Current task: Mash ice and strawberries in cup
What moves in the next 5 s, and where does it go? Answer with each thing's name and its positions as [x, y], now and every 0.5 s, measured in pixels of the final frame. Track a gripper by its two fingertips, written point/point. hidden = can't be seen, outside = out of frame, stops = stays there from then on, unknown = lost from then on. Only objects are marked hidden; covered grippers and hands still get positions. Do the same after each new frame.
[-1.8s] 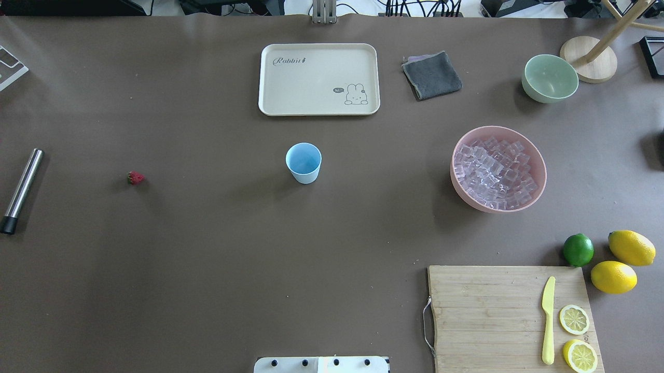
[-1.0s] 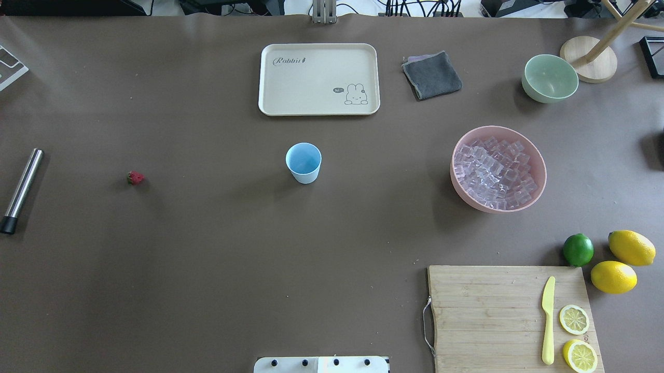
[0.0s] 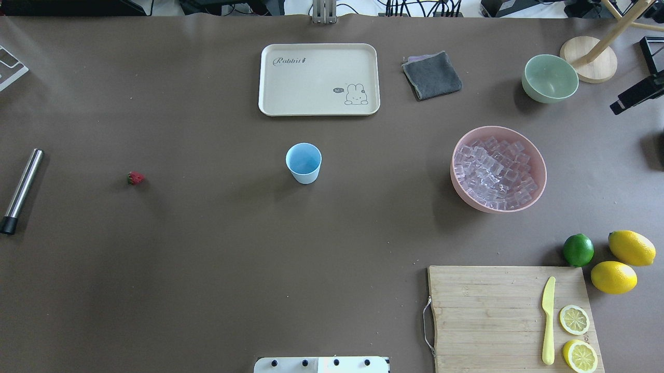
clear ice cube: [483, 185] [483, 185] [483, 185] [483, 185] [483, 185] [483, 184] [483, 179] [483, 173] [452, 152] [381, 152] [323, 154]
robot's right gripper: [613, 112]/[649, 97] [515, 135]/[552, 120] [485, 157]/[520, 144] [475, 175]/[507, 161] [474, 182]/[503, 169] [475, 184]/[498, 173] [478, 180]/[488, 175] [479, 171]/[489, 166] [446, 148]/[456, 144] [369, 140]/[381, 138] [303, 149]/[315, 148]

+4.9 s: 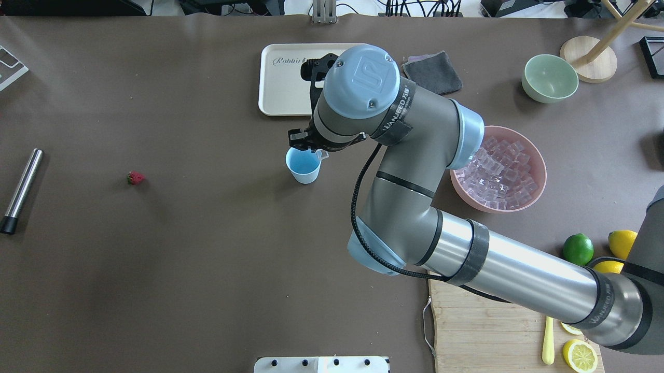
clear ice cube: [323, 154] hidden hidden hidden hidden hidden [304, 165] stops
robot's right gripper: [314, 147]/[326, 146] [289, 150]/[301, 150] [290, 152]/[301, 152] [289, 153]/[306, 152] [311, 152]/[347, 149] [428, 149]/[461, 141] [477, 163]/[508, 152] [474, 176]/[499, 165] [478, 175]/[492, 168] [485, 166]/[488, 164] [476, 167]/[499, 155]

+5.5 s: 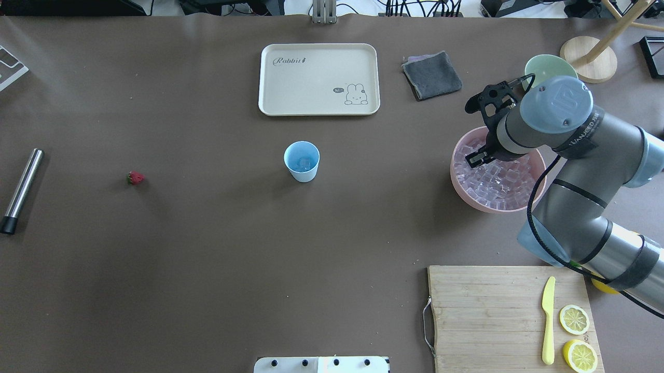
clear ice cube: [480, 167] [480, 167] [480, 167] [480, 166] [478, 152] [429, 148] [358, 150] hidden hidden hidden [302, 164]
robot's right gripper: [472, 164]/[493, 154] [472, 162]/[488, 153] [475, 163]/[491, 155] [478, 162]/[488, 157] [471, 147]/[481, 143] [404, 145]/[415, 142] [328, 147]/[340, 146] [298, 153]/[310, 152] [296, 155]/[307, 154] [284, 156]/[320, 151] [334, 143]/[374, 137]

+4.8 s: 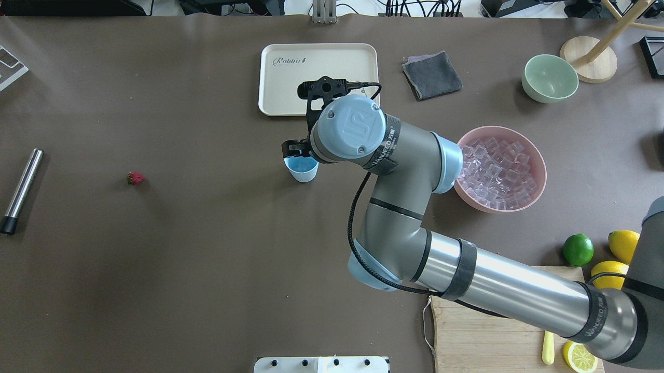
red strawberry: [136, 178] [136, 178] [136, 178] [136, 178] [136, 178] [136, 178] [136, 178] [136, 178] [136, 178] [147, 172] [175, 158]
robot's left gripper: outside outside outside/[25, 134] [37, 146]/[76, 148] [50, 151]/[87, 154] [78, 154]/[113, 157] [118, 162]/[152, 163] [122, 170]/[153, 172] [124, 173]/[150, 175] [134, 173]/[146, 174] [184, 145]/[197, 144]
robot's right gripper: [296, 151]/[336, 146] [390, 135]/[428, 127] [513, 126]/[548, 114] [660, 142]/outside outside outside outside outside outside stops

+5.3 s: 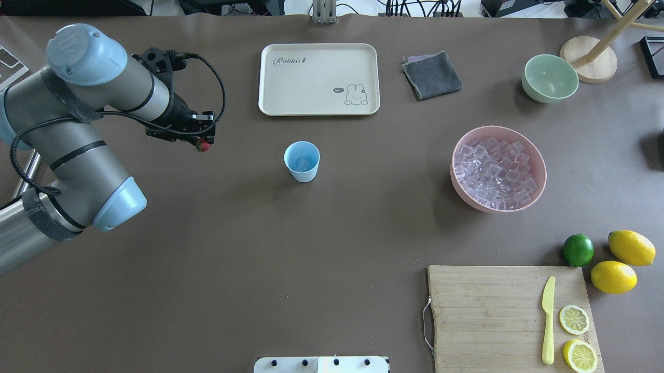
red strawberry: [202, 145] hidden hidden hidden hidden [301, 166] stops
robot's left gripper: [230, 143]/[244, 141] [287, 159]/[301, 156] [294, 161]/[308, 158] [294, 158]/[308, 155] [284, 155]/[310, 149] [208, 159]/[246, 150] [87, 160]/[125, 158] [6, 172]/[42, 174] [2, 177]/[34, 179] [14, 181]/[27, 182] [13, 181]/[29, 182]

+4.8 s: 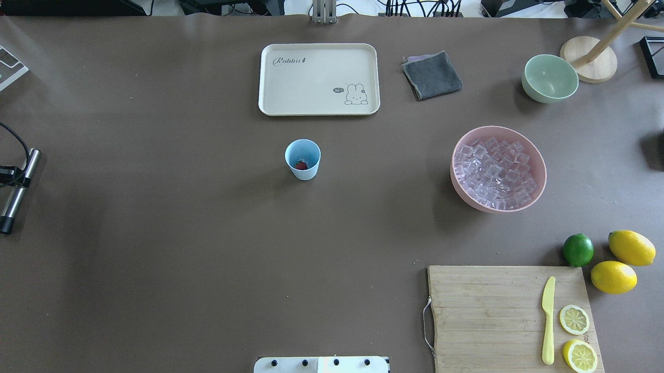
steel muddler with black tip: [20, 191] [20, 191] [20, 190] [34, 174] [65, 117] [98, 56] [218, 44] [294, 57] [307, 74] [302, 91] [301, 92]
robot's left gripper: [14, 181]/[27, 182] [12, 181]/[31, 183] [20, 186]/[33, 187] [34, 173]/[44, 175] [42, 101]/[53, 103] [70, 20]/[84, 22] [221, 29]/[236, 32] [303, 59]/[317, 62] [303, 73]/[316, 74] [299, 88]/[312, 89] [301, 91]/[314, 93]

